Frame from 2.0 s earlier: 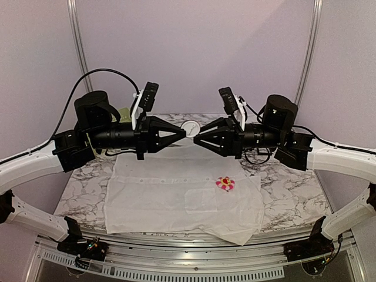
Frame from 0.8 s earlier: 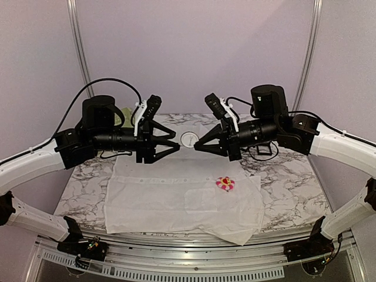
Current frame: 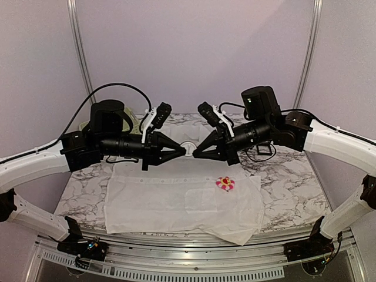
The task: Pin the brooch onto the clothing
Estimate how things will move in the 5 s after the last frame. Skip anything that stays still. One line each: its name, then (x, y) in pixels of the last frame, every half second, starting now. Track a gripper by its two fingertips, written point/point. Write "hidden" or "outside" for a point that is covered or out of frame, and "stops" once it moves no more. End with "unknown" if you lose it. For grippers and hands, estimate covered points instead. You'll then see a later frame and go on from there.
robot's left gripper: (186, 151)/(186, 152) (186, 151)/(186, 151) (186, 151)/(186, 151) (185, 149)/(185, 150) (185, 151)/(186, 152) (183, 150)/(183, 150) (184, 151)/(184, 152) (184, 151)/(184, 152) (184, 153)/(184, 154) (183, 153)/(184, 154) (179, 142)/(186, 165)
robot's right gripper: (193, 156)/(193, 155) (191, 159)/(191, 150) (187, 150)/(187, 145) (188, 153)/(188, 148) (187, 151)/(187, 149) (185, 148)/(185, 146) (187, 156)/(190, 147) (198, 159)/(200, 147) (192, 154)/(193, 146) (189, 152)/(189, 151) (192, 149)/(192, 149)

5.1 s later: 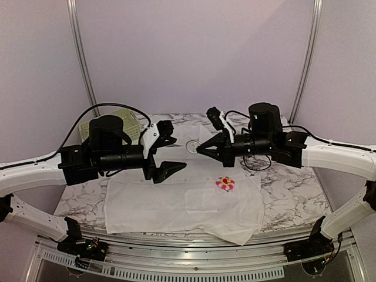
round badge brooch: (193, 147) (216, 145) (214, 143) (215, 129) (210, 131) (204, 136) (202, 142) (210, 142) (214, 140) (211, 138) (211, 137)
white shirt: (184, 187) (184, 187) (183, 187) (174, 189) (174, 190) (174, 190) (174, 190) (173, 191) (171, 194) (167, 198) (166, 198)
pink flower brooch: (225, 183) (225, 183) (223, 184) (214, 188) (213, 188) (213, 188) (213, 188) (213, 190) (210, 194) (206, 199) (206, 200)
robot's left gripper: (177, 142)/(186, 166) (161, 183)/(169, 200) (146, 192)/(159, 202) (133, 195)/(148, 199) (168, 158)/(180, 167) (181, 181)/(182, 196) (180, 185)/(182, 199) (182, 165)/(191, 174) (172, 184)/(180, 195) (182, 151)/(193, 160) (183, 161)/(194, 167)
robot's right gripper: (198, 150)/(198, 149) (219, 148)/(220, 147) (216, 148)/(216, 148) (216, 130)/(217, 130) (212, 133)/(213, 133) (209, 135)/(210, 135) (205, 148)/(205, 148) (213, 143)/(213, 143) (215, 141)/(216, 141) (211, 140)/(211, 140) (211, 141)/(211, 140)

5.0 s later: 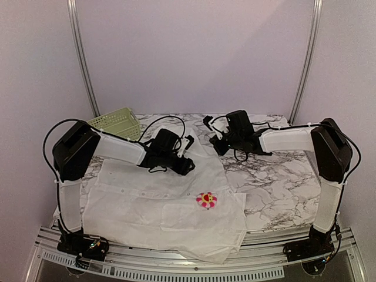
round badge brooch: (211, 137) (210, 138) (208, 138) (206, 135) (205, 136) (203, 141) (199, 145) (196, 146) (198, 148) (198, 150) (196, 151)
robot's left gripper: (184, 161)/(194, 167) (192, 166)/(192, 166) (194, 154)/(194, 154) (189, 150)/(189, 150) (183, 146)/(189, 160) (187, 163)/(188, 170) (191, 158)/(191, 158) (191, 156)/(191, 156) stops
robot's right gripper: (211, 141)/(211, 140) (210, 141)/(210, 141) (210, 142)/(211, 142) (209, 136)/(210, 136) (209, 139)/(209, 138) (207, 141)/(207, 141) (204, 147)/(204, 147) (201, 150)/(201, 150) (200, 149)/(200, 149) (201, 155)/(201, 154) (198, 155)/(199, 155)

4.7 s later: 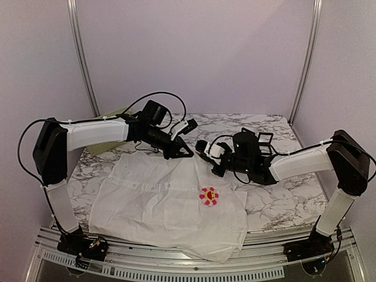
robot's left gripper: (192, 155)/(192, 155) (192, 154)/(192, 154) (194, 153)/(194, 154) (187, 151)/(191, 160) (184, 142)/(184, 154) (190, 148)/(190, 155) (192, 153)/(192, 153) stops
robot's right gripper: (199, 157)/(200, 156) (198, 154)/(198, 154) (199, 153)/(199, 152) (199, 152)/(199, 152) (199, 154)/(199, 154) (198, 154)/(198, 153) (198, 153)/(198, 151) (200, 159)/(205, 144) (195, 158)/(197, 150) stops

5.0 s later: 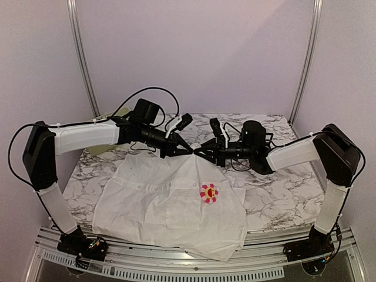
round badge brooch: (195, 147) (194, 148) (194, 149) (196, 150) (197, 150) (187, 183) (185, 189) (185, 189) (185, 188) (188, 168) (199, 158)
white shirt: (170, 200) (170, 200) (170, 200) (170, 200) (170, 200) (168, 202) (168, 203) (168, 203) (168, 202) (170, 197) (177, 189)
pink flower brooch: (209, 193) (208, 193) (208, 193) (208, 194) (209, 194) (208, 196) (207, 196) (207, 196) (208, 196) (209, 195) (215, 188)
robot's left gripper: (193, 152)/(193, 152) (191, 152)/(192, 153) (191, 153)/(191, 153) (193, 154)/(193, 154) (194, 154)/(194, 155) (183, 184)/(183, 187) (169, 161)/(167, 180) (105, 150)/(116, 159) (113, 144)/(124, 151) (121, 151)/(132, 158) (128, 149)/(137, 154)
robot's right gripper: (195, 151)/(195, 149) (194, 151)/(194, 150) (194, 151)/(194, 150) (196, 153)/(196, 151) (199, 155)/(200, 148) (211, 142)/(216, 136) (205, 145)/(217, 143) (174, 145)/(187, 144) (165, 155)/(167, 155) (198, 112)/(198, 112) (213, 87)/(215, 88)

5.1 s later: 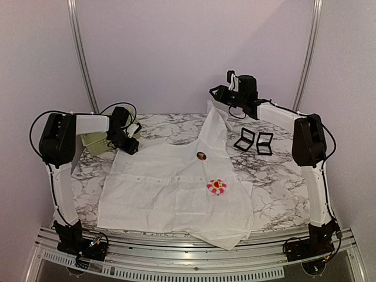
round badge brooch: (201, 156) (200, 157) (197, 156) (195, 155) (194, 155) hidden hidden (189, 157) stops
white shirt: (179, 187) (178, 186) (176, 185) (175, 184) (174, 184) (163, 183) (159, 184) stops
robot's left gripper: (127, 147)/(137, 152) (123, 131)/(133, 137) (123, 160)/(132, 167) (106, 156)/(122, 166) (104, 162)/(117, 168) (112, 167)/(112, 167) stops
robot's right gripper: (211, 91)/(216, 94) (229, 130)/(242, 132) (244, 193)/(259, 197) (238, 186)/(247, 190) (236, 179)/(246, 183) (200, 159)/(200, 159) (174, 192)/(186, 187) (210, 145)/(222, 152) (212, 177)/(222, 182) (207, 170)/(215, 176) (204, 172)/(205, 172)

